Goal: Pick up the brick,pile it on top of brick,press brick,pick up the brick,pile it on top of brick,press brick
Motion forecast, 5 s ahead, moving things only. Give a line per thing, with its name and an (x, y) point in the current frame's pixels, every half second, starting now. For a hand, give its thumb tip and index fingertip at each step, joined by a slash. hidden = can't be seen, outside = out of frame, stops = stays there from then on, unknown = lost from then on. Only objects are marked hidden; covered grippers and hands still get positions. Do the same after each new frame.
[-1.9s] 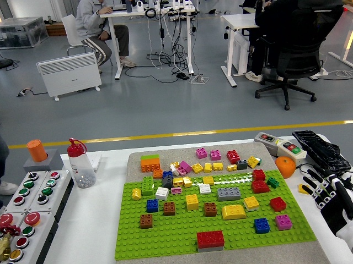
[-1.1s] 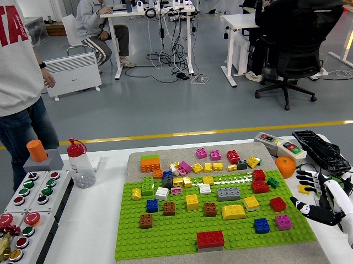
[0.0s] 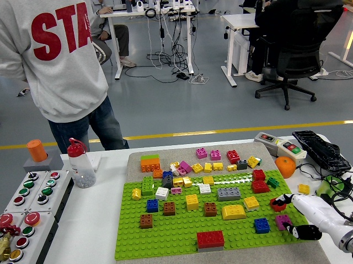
pink square brick: (283, 222) (283, 222) (283, 222) (283, 222) (283, 222) (278, 213) (257, 208) (219, 211) (204, 223) (206, 232) (206, 233)
black and white robot hand: (285, 224)/(274, 203) (287, 228)/(275, 208) (288, 229)/(276, 211) (288, 231)/(277, 212) (286, 228)/(277, 213) (281, 221)/(272, 205) (260, 216)/(251, 200) (223, 219)/(214, 203) (207, 232)/(198, 215) (210, 239)/(200, 223) (210, 241)/(201, 224)

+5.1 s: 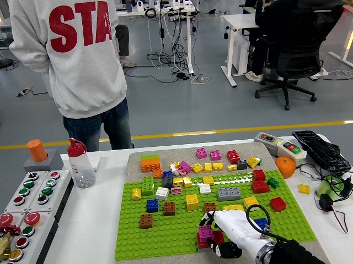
black and white robot hand: (210, 241)/(201, 224) (210, 241)/(201, 225) (208, 243)/(201, 226) (209, 243)/(202, 227) (209, 241)/(202, 225) (207, 244)/(200, 227) (208, 244)/(201, 222) (208, 244)/(201, 222) (206, 245)/(200, 221) (203, 245)/(195, 218) (186, 233)/(178, 218)

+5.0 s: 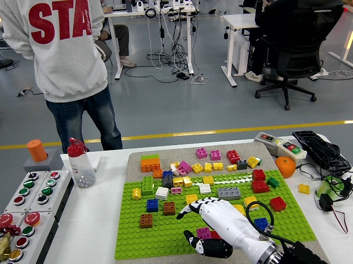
black and white robot hand: (186, 233)/(178, 218) (191, 235)/(181, 233) (192, 240)/(184, 239) (194, 241)/(186, 241) (196, 241)/(188, 241) (196, 241)/(189, 242) (197, 242)/(190, 242) (201, 237)/(194, 237) (220, 213)/(213, 211) (265, 224)/(256, 197) (274, 224)/(267, 206)

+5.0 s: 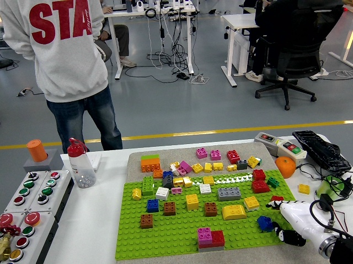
blue square brick: (265, 223) (263, 226) (263, 226) (263, 226) (263, 226) (262, 224) (252, 217) (230, 219) (221, 226) (220, 230) (218, 231)
black and white robot hand: (274, 224)/(267, 206) (270, 226)/(263, 201) (270, 230)/(260, 207) (269, 234)/(260, 211) (266, 235)/(258, 216) (265, 233)/(258, 216) (255, 226)/(249, 210) (233, 227)/(227, 211) (224, 234)/(217, 217) (223, 238)/(216, 222) (221, 239)/(214, 223)

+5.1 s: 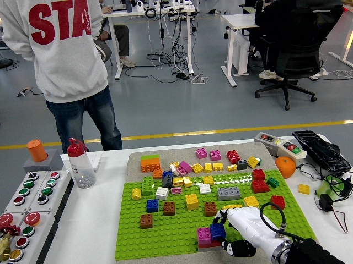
black and white robot hand: (221, 240)/(213, 223) (219, 242)/(212, 226) (219, 242)/(212, 226) (219, 243)/(212, 226) (218, 244)/(212, 227) (218, 244)/(212, 228) (218, 244)/(212, 227) (217, 244)/(211, 224) (217, 244)/(209, 213) (218, 244)/(207, 205) (224, 223)/(219, 184)

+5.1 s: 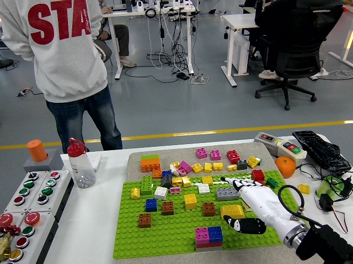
black and white robot hand: (225, 217)/(222, 179) (240, 200)/(236, 172) (242, 194)/(236, 171) (237, 186)/(229, 165) (236, 165)/(233, 147) (269, 160)/(261, 144) (305, 160)/(293, 146) (318, 161)/(306, 150) (320, 165)/(308, 155) (320, 167)/(310, 158) (319, 168)/(311, 160)

